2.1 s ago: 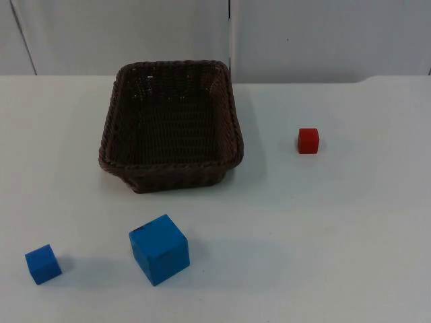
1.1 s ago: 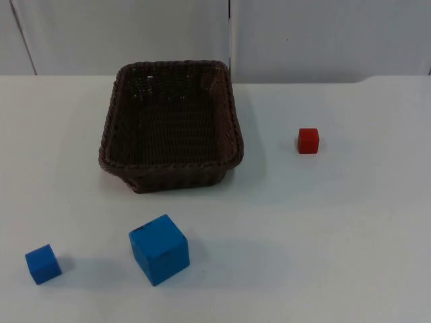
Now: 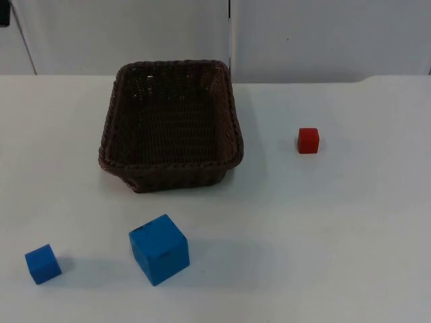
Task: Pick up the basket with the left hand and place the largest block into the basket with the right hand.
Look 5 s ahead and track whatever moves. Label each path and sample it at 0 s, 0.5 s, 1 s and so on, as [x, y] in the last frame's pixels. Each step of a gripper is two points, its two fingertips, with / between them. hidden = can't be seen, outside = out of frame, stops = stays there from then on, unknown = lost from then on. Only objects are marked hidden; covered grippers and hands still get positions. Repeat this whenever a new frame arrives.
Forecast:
dark brown wicker basket: [172, 127] [172, 127] [172, 127] [172, 127] [172, 127] [172, 127] [174, 133] [173, 93] [129, 71] [74, 58] [33, 52]
left gripper: [0, 46]/[7, 26] [0, 57]/[55, 38] [13, 81]/[88, 65] [63, 95]/[129, 82] [95, 108]/[154, 97] [106, 129]/[161, 119] [127, 132]/[144, 130] [126, 87]/[136, 86] outside outside outside

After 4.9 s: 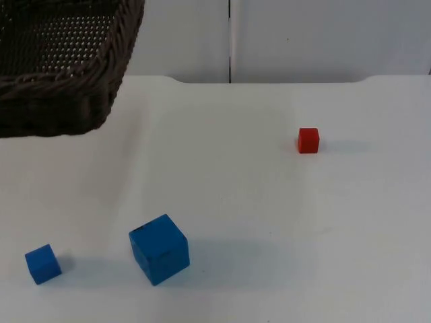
dark brown wicker basket: [30, 47] [42, 73] [40, 71] [40, 70] [40, 69] [39, 69] [38, 74] [37, 78] [36, 81] stops
right gripper: outside outside outside outside outside [316, 158]/[396, 99] [250, 201]/[320, 137] [185, 244]/[244, 176] [152, 265]/[206, 198] [141, 271]/[192, 208] [139, 277]/[177, 223]

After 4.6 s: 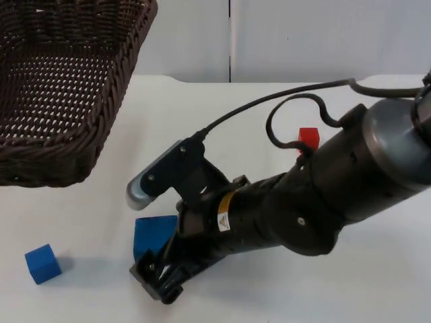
large blue cube: [157, 246] [158, 246] [173, 248] [223, 259] [267, 198] [308, 118] [298, 51] [234, 10] [164, 14] [93, 29] [87, 39]
right gripper: [139, 273]/[190, 210] [140, 276]/[177, 224] [155, 276]/[185, 229] [204, 293]/[236, 237] [239, 230]/[272, 176] [271, 148]/[305, 97] [256, 80]/[291, 35] [199, 27]/[231, 6] [133, 32]/[165, 5] [65, 52]/[98, 12] [44, 52]/[98, 8]

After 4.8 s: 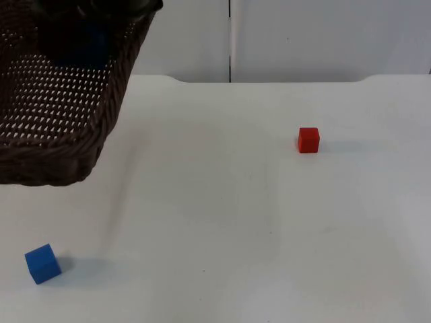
dark brown wicker basket: [34, 83] [44, 84] [55, 86] [146, 122] [258, 182] [319, 224] [333, 254] [334, 256] [337, 257] stops
large blue cube: [80, 35] [94, 43] [108, 52] [208, 87] [313, 145] [361, 189] [369, 228] [370, 231] [374, 230] stops
left gripper: outside outside [0, 70]/[3, 69] [85, 99]/[99, 97] [195, 156]/[208, 155] [251, 201]/[263, 200] [269, 240]/[282, 238] [235, 235]/[312, 236] [277, 180]/[382, 198] [293, 113]/[401, 139] [307, 45]/[417, 79]

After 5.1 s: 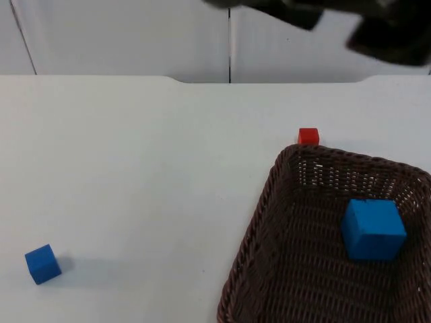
left gripper: [311, 27]/[421, 63] [271, 148]/[411, 0] outside outside outside outside outside outside outside outside outside

